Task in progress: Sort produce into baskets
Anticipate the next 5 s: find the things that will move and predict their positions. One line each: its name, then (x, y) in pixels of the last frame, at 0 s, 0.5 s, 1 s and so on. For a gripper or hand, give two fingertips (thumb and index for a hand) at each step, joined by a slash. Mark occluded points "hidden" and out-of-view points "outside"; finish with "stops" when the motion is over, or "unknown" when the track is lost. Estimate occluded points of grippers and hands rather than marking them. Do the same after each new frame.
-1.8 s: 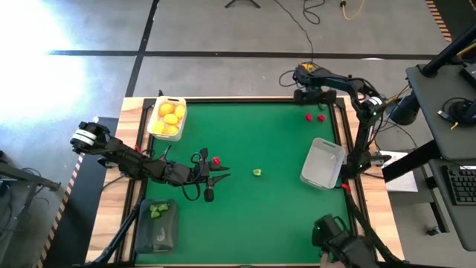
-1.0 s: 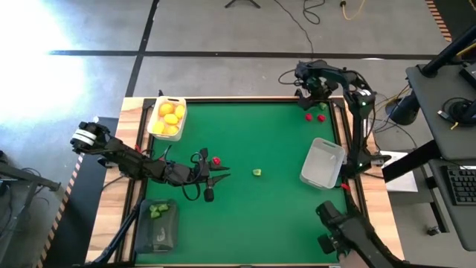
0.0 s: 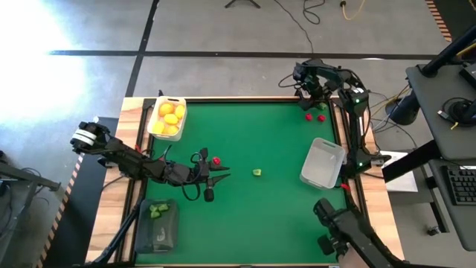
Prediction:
small green pepper: (322, 106) (318, 108) (315, 109) (312, 109) hidden hidden hidden hidden hidden (251, 162) (251, 162)
human hand: (341, 256)/(348, 246) (338, 261)/(347, 249) (327, 255)/(343, 244) (329, 257)/(341, 246) outside outside outside outside outside outside outside
robot's right gripper: (319, 108)/(326, 103) (315, 113)/(322, 108) (309, 112)/(318, 109) (310, 112)/(314, 111) (293, 112)/(296, 110) (256, 154)/(257, 151) (251, 166)/(252, 161) (256, 167)/(260, 158) (289, 184)/(294, 175) (307, 229)/(312, 220) (330, 255)/(341, 244)

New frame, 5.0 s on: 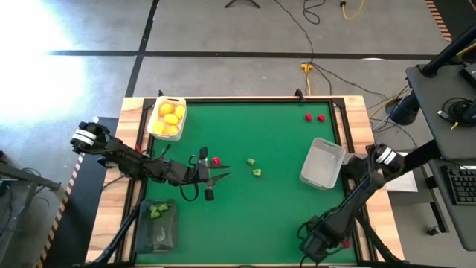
small red pepper: (346, 243) (350, 245) (350, 245) (350, 246) (336, 247) hidden hidden (316, 159) (307, 155) (306, 154) (309, 161)
clear plastic basket: (323, 164) (323, 164) (323, 164) (323, 164) (323, 164) (323, 164) (323, 164) (322, 164) (311, 158) (309, 156) (313, 165)
robot's left gripper: (230, 168)/(231, 172) (230, 164)/(231, 168) (230, 163)/(231, 168) (230, 164)/(231, 168) (229, 162)/(230, 167) (224, 164)/(225, 169) (225, 166)/(226, 170) (223, 158)/(225, 163) stops
robot's right gripper: (330, 255)/(341, 244) (342, 256)/(350, 243) (347, 257)/(354, 243) (349, 256)/(354, 245) (347, 255)/(350, 251) (304, 207)/(306, 203) (315, 159)/(318, 156) (314, 159)/(320, 154) (295, 149)/(302, 142) (290, 128)/(298, 123) (293, 137)/(301, 134)

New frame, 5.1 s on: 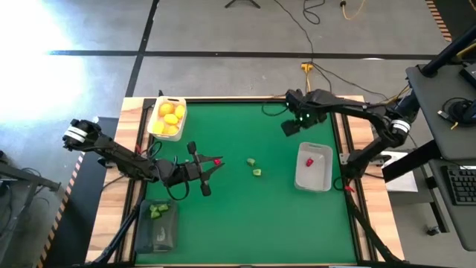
small red pepper: hidden (308, 117) (308, 117) hidden hidden hidden (301, 168) stops
small red pepper: hidden (321, 118) (321, 118) hidden hidden (321, 118) (321, 118) (321, 118) (321, 118) (319, 118) (312, 119)
robot's right gripper: (295, 130)/(302, 126) (301, 119)/(312, 115) (303, 120)/(310, 117) (300, 125)/(303, 124) (301, 166)/(304, 164) (309, 162)/(316, 158) (297, 135)/(306, 131) (315, 120)/(322, 115) (318, 119)/(327, 113) (319, 120)/(325, 117) (309, 120)/(312, 118)

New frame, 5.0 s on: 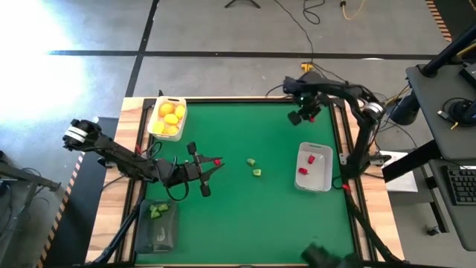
small red pepper: (312, 119) hidden (306, 171) stops
robot's left gripper: (223, 159)/(224, 163) (223, 159)/(224, 163) (223, 159)/(225, 164) (220, 157)/(222, 161) (199, 167)/(202, 175) (165, 158)/(171, 165) (162, 160)/(168, 165) (157, 162)/(163, 168) (165, 178)/(171, 183) (163, 194)/(168, 200) (162, 197)/(168, 203)
robot's right gripper: (309, 120)/(312, 118) (300, 153)/(302, 151) (311, 167)/(314, 166) (306, 167)/(312, 162) (286, 174)/(291, 168) (258, 189)/(260, 183) (256, 185)/(259, 179) (255, 181)/(258, 175) stops

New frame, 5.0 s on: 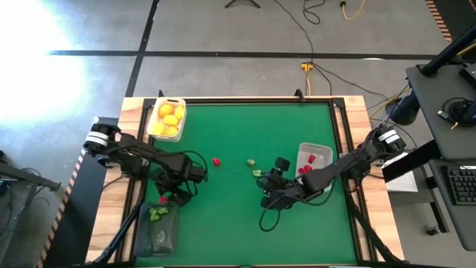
small red pepper: (163, 199) (162, 200) (160, 200) hidden hidden (280, 157) (300, 165) hidden (302, 165) stops
robot's left gripper: (162, 197)/(168, 203) (160, 199)/(166, 206) (160, 199)/(164, 205) (164, 189)/(166, 192) (244, 162)/(244, 166) (283, 155)/(282, 159) (302, 163)/(301, 167) (309, 166)/(309, 170) (305, 162)/(305, 168) (302, 166)/(300, 175) (251, 179)/(250, 184)
robot's right gripper: (258, 180)/(260, 174) (258, 180)/(260, 174) (258, 180)/(261, 174) (258, 178)/(261, 172) (266, 181)/(268, 176) (297, 181)/(299, 179) (313, 183)/(315, 181) (315, 186)/(317, 184) (315, 185)/(316, 184) (306, 176)/(307, 174) (302, 166)/(303, 164)

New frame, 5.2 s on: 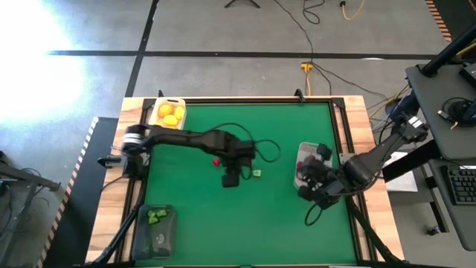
small red pepper: (216, 161) (216, 161) (216, 161) hidden hidden hidden hidden hidden hidden hidden (300, 171)
robot's left gripper: (238, 167)/(238, 173) (220, 165)/(220, 170) (214, 160)/(213, 167) (213, 163)/(211, 169) (213, 163)/(211, 169) (213, 163)/(212, 170) (213, 163)/(212, 170) (214, 163)/(213, 169) (216, 162)/(215, 168) (241, 165)/(241, 171) (250, 152)/(250, 161)
robot's right gripper: (297, 168)/(298, 166) (255, 183)/(257, 176) (231, 173)/(235, 165) (216, 166)/(221, 157) (215, 163)/(220, 156) (228, 156)/(231, 153) (298, 163)/(302, 162) (315, 168)/(319, 167) (310, 170)/(319, 166) (288, 171)/(295, 166) (287, 183)/(293, 176)

